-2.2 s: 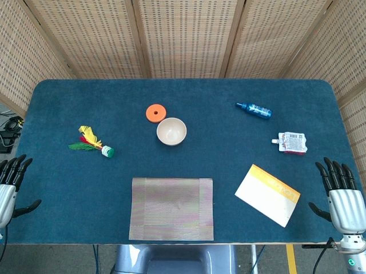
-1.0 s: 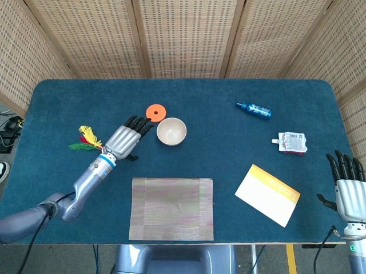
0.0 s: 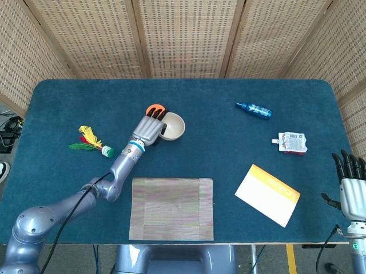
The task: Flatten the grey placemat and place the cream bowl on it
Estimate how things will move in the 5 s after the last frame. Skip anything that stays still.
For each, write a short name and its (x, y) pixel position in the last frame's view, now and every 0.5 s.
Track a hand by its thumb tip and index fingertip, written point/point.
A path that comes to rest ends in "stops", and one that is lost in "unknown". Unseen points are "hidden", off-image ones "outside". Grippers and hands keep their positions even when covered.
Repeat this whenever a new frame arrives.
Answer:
cream bowl: (170, 126) (109, 109) (67, 122) (63, 130) (61, 134) stops
left robot hand: (159, 139)/(163, 132) (100, 125)/(104, 118) (64, 138)/(64, 129) (66, 149)/(63, 125) (85, 163)/(84, 129) (109, 211)/(120, 194) (120, 234)/(135, 223) (125, 238)/(140, 229) (128, 238)/(143, 230) (131, 238)/(145, 231) (135, 237)/(147, 232)
right robot hand: (322, 194)/(333, 154) (315, 197)/(324, 156) (311, 197)/(318, 157) (311, 197)/(318, 157) stops

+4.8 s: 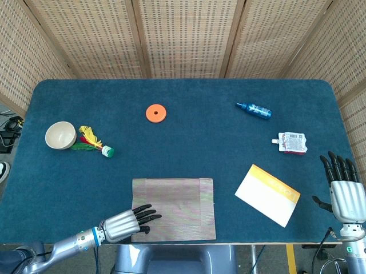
grey placemat: (173, 210) (175, 207) (175, 207) (174, 206) (175, 195) (173, 179) stops
left robot hand: (133, 238)/(146, 232) (137, 236)/(148, 232) (141, 233)/(146, 231) (150, 208)/(154, 207) (151, 158)/(154, 155) (134, 129)/(136, 126) (126, 132)/(123, 101) (101, 152)/(94, 111) (63, 182)/(55, 138) (61, 180)/(54, 136) (60, 179)/(53, 135)
right robot hand: (313, 197)/(321, 156) (313, 197)/(320, 156) (314, 197)/(321, 156) (313, 197)/(321, 156) (313, 197)/(320, 156) (314, 196)/(321, 156) (311, 198)/(317, 158) (304, 202)/(305, 163) (264, 216)/(246, 182) (227, 231)/(202, 208) (217, 232)/(193, 212)

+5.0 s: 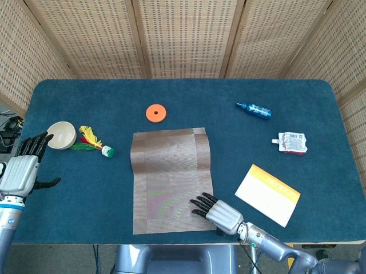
grey placemat: (173, 182) (173, 182) (173, 182) (174, 187) (197, 194) (208, 182) (205, 179) stops
left robot hand: (60, 179)/(53, 135) (61, 180)/(54, 136) (62, 181)/(57, 137) (62, 181)/(57, 137) (65, 182)/(61, 139) (65, 180)/(60, 138) (65, 179)/(60, 136) (66, 180)/(63, 138) (92, 181)/(97, 145) (126, 185)/(143, 163) (143, 190)/(162, 174)
right robot hand: (217, 232)/(193, 212) (214, 227)/(191, 206) (212, 224)/(201, 216) (212, 229)/(204, 225) (247, 215)/(242, 211) (252, 173)/(247, 170) (226, 159)/(222, 155) (239, 153)/(217, 135) (280, 170)/(269, 136) (298, 189)/(308, 149) (301, 189)/(313, 148)

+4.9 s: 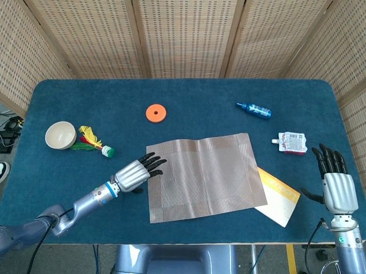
grey placemat: (205, 178) (205, 178) (205, 178) (207, 178) (210, 177) (212, 176) (208, 177) (192, 181) (170, 187) (170, 187) (167, 188)
left robot hand: (143, 190)/(162, 174) (144, 189)/(164, 174) (148, 190)/(166, 177) (153, 190)/(170, 179) (158, 188)/(170, 181) (161, 187)/(168, 184) (156, 187)/(160, 185) (139, 189)/(143, 187) (119, 191)/(122, 189) (117, 188)/(121, 186) (94, 172)/(106, 144)

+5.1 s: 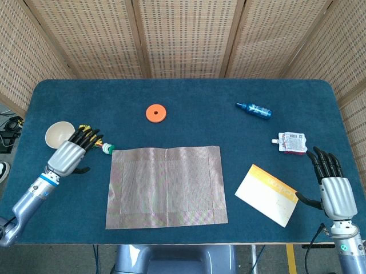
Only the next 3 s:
cream bowl: (61, 135) (61, 135) (61, 135) (67, 133) (88, 128) (153, 174) (167, 187)
left robot hand: (89, 168)/(102, 136) (65, 155)/(67, 139) (59, 151)/(60, 144) (63, 149)/(63, 146) (81, 146)/(82, 142) (139, 184)/(142, 182) (152, 196)/(155, 194)

